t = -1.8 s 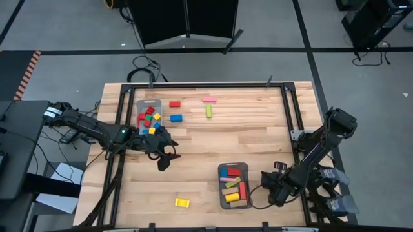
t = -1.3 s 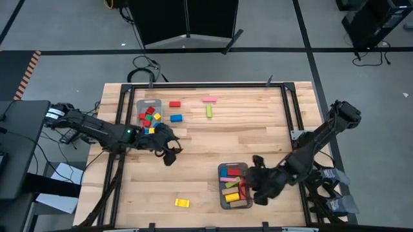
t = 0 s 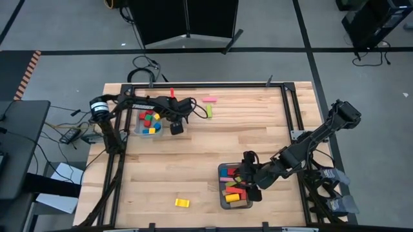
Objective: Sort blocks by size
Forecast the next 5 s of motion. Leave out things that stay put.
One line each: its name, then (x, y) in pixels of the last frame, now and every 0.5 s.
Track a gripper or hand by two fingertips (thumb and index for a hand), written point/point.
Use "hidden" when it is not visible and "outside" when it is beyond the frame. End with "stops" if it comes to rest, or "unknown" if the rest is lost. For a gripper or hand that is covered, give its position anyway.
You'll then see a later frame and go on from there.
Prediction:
blue rectangular block: hidden hidden (214, 159) (220, 167) (225, 176) (227, 179) stops
long lime green block: (209, 111) (209, 111) (209, 111) (209, 111) (209, 111) (209, 111) (209, 111) hidden hidden hidden (236, 164)
robot's left gripper: (174, 113)/(177, 123) (180, 121)/(181, 125) (217, 157)/(216, 163) (233, 174)/(231, 180) (223, 161)/(220, 176) (190, 176)/(187, 189) (178, 190)/(175, 204) stops
robot's right gripper: (236, 188)/(234, 173) (236, 187)/(234, 172) (242, 167)/(241, 151) (243, 161)/(243, 146) (236, 151)/(238, 137) (218, 115)/(225, 107) (206, 113)/(214, 108) (204, 117)/(213, 113) (207, 116)/(211, 114) (208, 114)/(211, 112) (238, 151)/(238, 146)

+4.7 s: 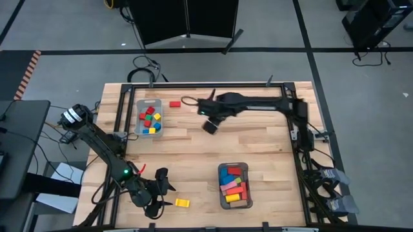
long lime green block: hidden (236, 170) (239, 196) (238, 200) (238, 200) (238, 199) (238, 198) (238, 198) (239, 198) (243, 198) (243, 198)
yellow arch block: (182, 203) (182, 203) (182, 203) (182, 203) (183, 201) (186, 199) (196, 190) (210, 182) (231, 174) (243, 179) (243, 179)
robot's left gripper: (175, 191)/(172, 205) (175, 192)/(172, 205) (179, 198)/(176, 211) (183, 196)/(182, 208) (181, 197)/(180, 204) (185, 194)/(184, 200) (193, 187)/(193, 193) (212, 177)/(212, 184) (228, 170)/(227, 182) (210, 141)/(211, 155) (178, 106)/(183, 115)
robot's right gripper: (214, 118)/(216, 115) (250, 176)/(250, 171) (240, 189)/(241, 173) (238, 189)/(238, 173) (238, 188)/(238, 174) (237, 186)/(237, 173) (238, 178)/(239, 164) (239, 172)/(239, 158) (238, 170)/(238, 157) (230, 149)/(232, 136) (219, 113)/(221, 103)

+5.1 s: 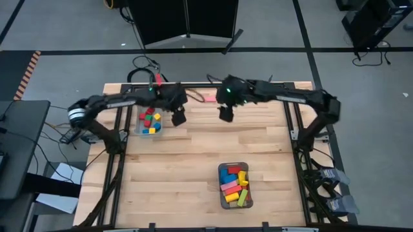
red rectangular block: hidden (175, 104) (175, 104) (176, 105) (177, 106) (196, 113) (225, 164) (230, 177) (237, 179) stops
robot's left gripper: (178, 103)/(182, 113) (177, 98)/(181, 107) (173, 100)/(176, 109) (173, 104)/(175, 112) (174, 106)/(175, 110) (194, 113)/(194, 117) (225, 161)/(224, 167) (228, 173)/(227, 182) (219, 149)/(221, 164) (187, 127)/(190, 134) (184, 125)/(186, 132)
robot's right gripper: (218, 110)/(220, 99) (210, 104)/(211, 94) (209, 105)/(211, 96) (209, 104)/(211, 95) (208, 98)/(210, 89) (221, 70)/(224, 59) (236, 69)/(240, 57) (214, 84)/(217, 73) (203, 77)/(207, 66) (203, 84)/(207, 75) (207, 101)/(208, 92)

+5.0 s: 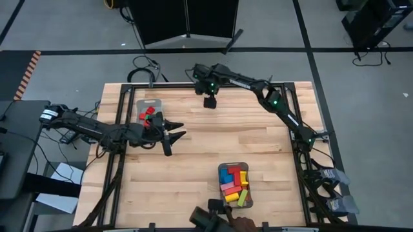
long pink block: hidden hidden (209, 99) (209, 99) (209, 99) (209, 99) (211, 100) (212, 100) (214, 101) (219, 100) (220, 100)
robot's left gripper: (184, 125)/(186, 132) (184, 125)/(186, 133) (183, 125)/(186, 132) (190, 109)/(192, 111) (203, 99)/(203, 99) (199, 98)/(199, 98) (205, 100)/(205, 100) (201, 97)/(201, 97) (201, 99)/(201, 99) (211, 102)/(211, 103) (207, 97)/(207, 97)
robot's right gripper: (208, 102)/(209, 93) (208, 98)/(208, 87) (203, 77)/(206, 69) (203, 75)/(206, 68) (219, 69)/(222, 61) (227, 79)/(229, 69) (226, 82)/(227, 72) (226, 82)/(228, 72) (225, 85)/(227, 74) stops

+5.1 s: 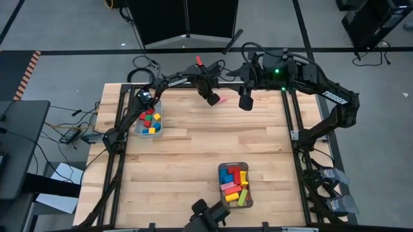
hand on the right: outside outside outside (253, 228)/(253, 218) (243, 220)/(245, 208) (248, 220)/(252, 206) (252, 224)/(258, 208) outside (254, 225)/(261, 212) (256, 220)/(261, 208) outside
robot's left gripper: (208, 98)/(208, 98) (216, 96)/(216, 96) (205, 70)/(205, 70) (187, 74)/(187, 74) (186, 85)/(186, 85) (188, 85)/(188, 85) (182, 81)/(182, 81) (180, 82)/(180, 82) (177, 85)/(177, 85) (176, 87)/(176, 87) (177, 83)/(177, 83)
robot's right gripper: (225, 86)/(227, 76) (228, 84)/(230, 74) (225, 94)/(226, 86) (222, 98)/(222, 91) (222, 102)/(221, 93) (224, 94)/(224, 84) (232, 81)/(240, 80) (218, 94)/(228, 92) (231, 88)/(232, 77) (239, 99)/(239, 92) (238, 86)/(240, 81)

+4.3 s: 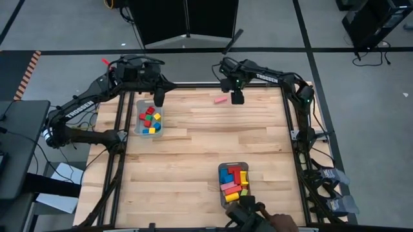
hand on the left: outside outside outside outside outside outside outside (208, 229)/(205, 220) (204, 229)/(202, 221) (200, 229)/(199, 221) (195, 224)/(194, 213)
hand on the right: (256, 220)/(261, 208) outside outside outside (250, 224)/(253, 213) outside outside outside outside outside outside
robot's left gripper: (176, 86)/(176, 86) (177, 84)/(177, 85) (177, 81)/(177, 81) (177, 80)/(177, 80) (180, 81)/(180, 81) (200, 87)/(200, 87) (213, 95)/(215, 98) (215, 94)/(220, 105) (215, 96)/(218, 103) (217, 95)/(218, 102) (202, 95)/(203, 102)
robot's right gripper: (234, 96)/(233, 88) (242, 88)/(243, 81) (232, 91)/(233, 85) (228, 99)/(228, 90) (226, 103)/(225, 93) (227, 95)/(227, 84) (240, 69)/(243, 57) (242, 71)/(245, 58) (239, 74)/(242, 61) stops

